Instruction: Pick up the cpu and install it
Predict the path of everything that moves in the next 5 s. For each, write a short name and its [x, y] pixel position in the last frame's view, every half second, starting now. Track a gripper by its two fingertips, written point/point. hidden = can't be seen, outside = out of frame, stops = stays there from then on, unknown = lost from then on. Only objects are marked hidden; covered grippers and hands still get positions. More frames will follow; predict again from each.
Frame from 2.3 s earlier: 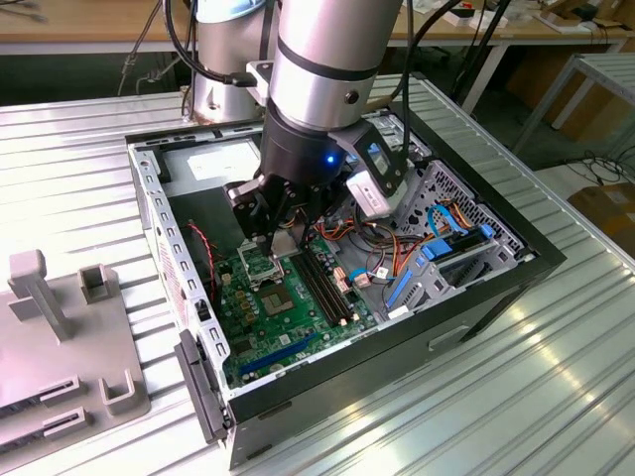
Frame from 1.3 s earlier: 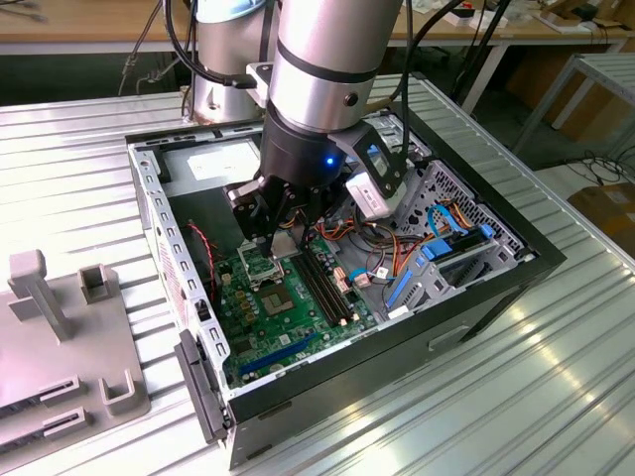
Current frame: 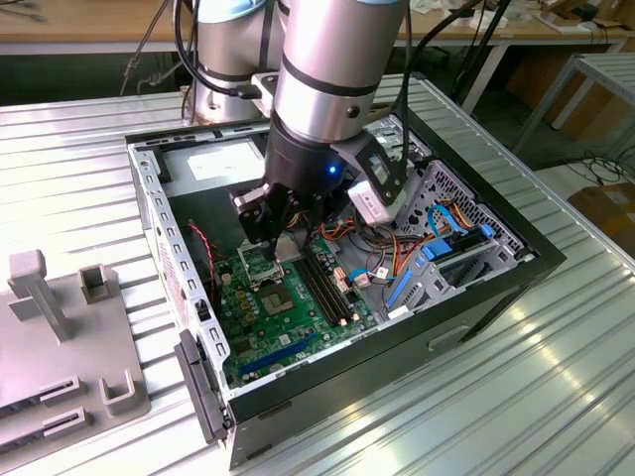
square silver CPU chip: [287, 248] [287, 253] [287, 257] [286, 261] [285, 266] [284, 272] [282, 277] [282, 282] [281, 287] stops
gripper: [297, 246]/[269, 254] [298, 250]/[270, 258] [297, 255]/[270, 264] [296, 260]/[269, 268] [295, 266]/[268, 274] [293, 270]/[267, 278] [292, 274]/[266, 283] [291, 279]/[265, 287] [290, 284]/[265, 293] stops

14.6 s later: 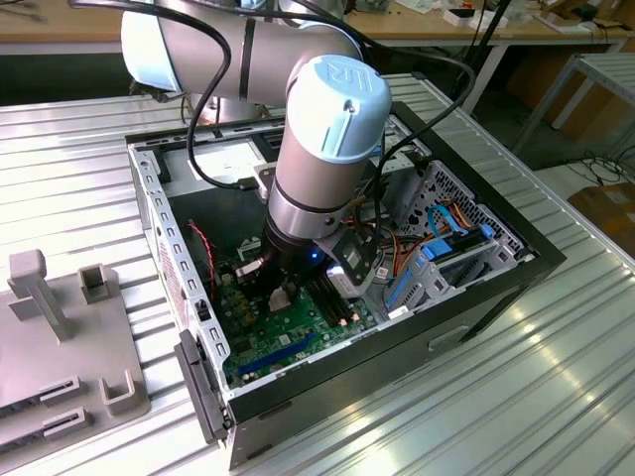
gripper: [287, 296]/[263, 304] [287, 296]/[262, 304] [287, 296]/[262, 304] [287, 296]/[262, 304] [290, 294]/[261, 305] [290, 294]/[261, 304] [280, 288]/[277, 290] [279, 288]/[278, 288] [279, 288]/[278, 288] [290, 283]/[290, 283] [290, 283]/[289, 283]

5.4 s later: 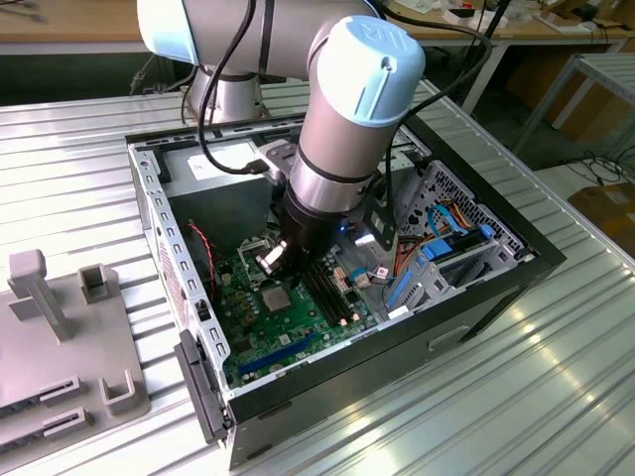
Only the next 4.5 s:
gripper: [290, 283]/[289, 283] [289, 283]/[289, 283] [291, 282]/[290, 282] [296, 279]/[296, 279] [297, 277]/[297, 277] [296, 277]/[296, 277] [296, 277]/[296, 278] [297, 274]/[297, 274] [299, 270]/[299, 270] [299, 268]/[298, 268]

